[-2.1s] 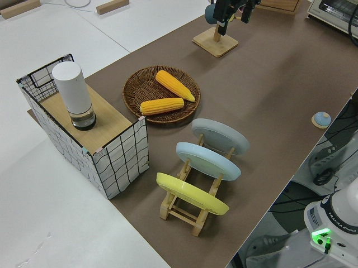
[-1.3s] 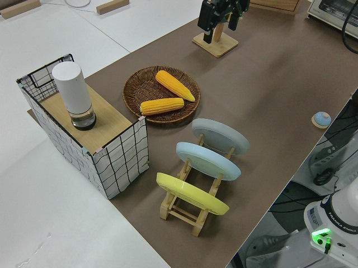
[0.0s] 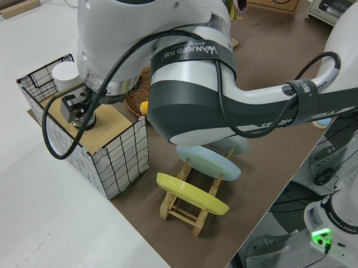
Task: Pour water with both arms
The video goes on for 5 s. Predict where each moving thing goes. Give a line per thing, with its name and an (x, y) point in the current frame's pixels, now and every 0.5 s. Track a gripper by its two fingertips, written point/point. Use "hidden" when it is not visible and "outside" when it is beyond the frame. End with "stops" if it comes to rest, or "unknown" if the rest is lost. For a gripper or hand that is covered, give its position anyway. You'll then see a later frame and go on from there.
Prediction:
white and clear water bottle: (75, 96) (74, 96) (74, 95) (73, 92) (72, 87) (106, 65) (141, 44) (173, 34) (198, 46) (224, 58) (242, 66)
pink mug: (237, 2) (237, 2) (238, 1) hidden hidden hidden hidden (268, 58) (261, 62) (254, 67) (249, 72)
robot's left gripper: (116, 98)/(79, 117) (95, 81)/(61, 98) (89, 85)/(58, 104) (82, 86)/(63, 98) (81, 80)/(62, 94) (100, 33)/(79, 46) (139, 19)/(122, 31) (181, 26)/(167, 37) (220, 41)/(208, 51) (238, 60)/(229, 69) (240, 62)/(231, 72)
robot's right gripper: outside/(240, 1) outside/(237, 0) outside outside outside (292, 3)/(291, 4) (289, 32)/(288, 32) (273, 58)/(272, 59) (262, 76)/(260, 76) (260, 80)/(254, 82) (264, 61)/(250, 63)

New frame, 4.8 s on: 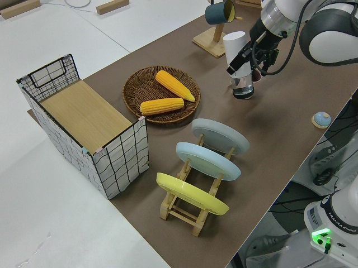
white and clear water bottle: (239, 65) (247, 67) (255, 68) (263, 71) (270, 78) (274, 84) (275, 84) (275, 84) (276, 83) stops
pink mug: (249, 70) (248, 75) (247, 80) (246, 83) stops
robot's left gripper: (240, 62)/(231, 72) (243, 62)/(233, 71) (255, 64)/(245, 72) (265, 70)/(255, 78) (273, 76)/(262, 83) (277, 83)/(266, 90) (279, 80)/(268, 87) (278, 83)/(267, 90) (279, 81)/(268, 88) stops
robot's right gripper: (262, 73)/(250, 76) (274, 36)/(259, 35) outside outside outside outside stops

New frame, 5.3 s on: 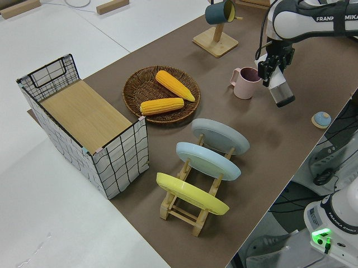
white and clear water bottle: (275, 81) (275, 81) (275, 81) (275, 80) (275, 80) (276, 78) (273, 79) (269, 81) (249, 69) (221, 51) (179, 43)
robot's left gripper: (277, 79)/(266, 85) (280, 77)/(269, 84) (277, 80)/(267, 86) (278, 79)/(267, 86) (278, 79)/(267, 85) (278, 78)/(267, 84) (275, 75)/(265, 82) (270, 80)/(260, 87) (253, 68)/(243, 76) (223, 46)/(213, 55) (183, 19)/(170, 27)

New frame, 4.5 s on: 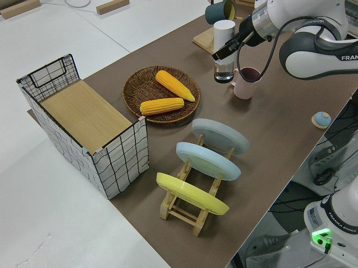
white and clear water bottle: (224, 51) (182, 44) (139, 36) (106, 40) (92, 66) (84, 85) (83, 96) stops
robot's left gripper: (226, 48)/(215, 57) (186, 20)/(173, 28) (145, 11)/(128, 18) (109, 29)/(91, 40) (90, 63)/(68, 75) (94, 77)/(73, 89) (92, 87)/(72, 100) (91, 90)/(71, 103) (96, 88)/(66, 108) (107, 92)/(77, 114) (119, 94)/(88, 117)

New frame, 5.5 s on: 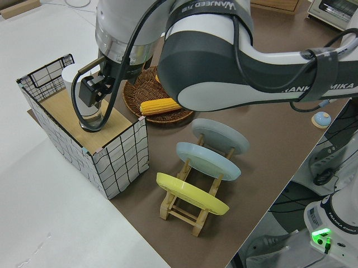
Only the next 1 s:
robot's left gripper: (141, 68)/(108, 88) (177, 40)/(149, 54) (201, 32)/(175, 45)

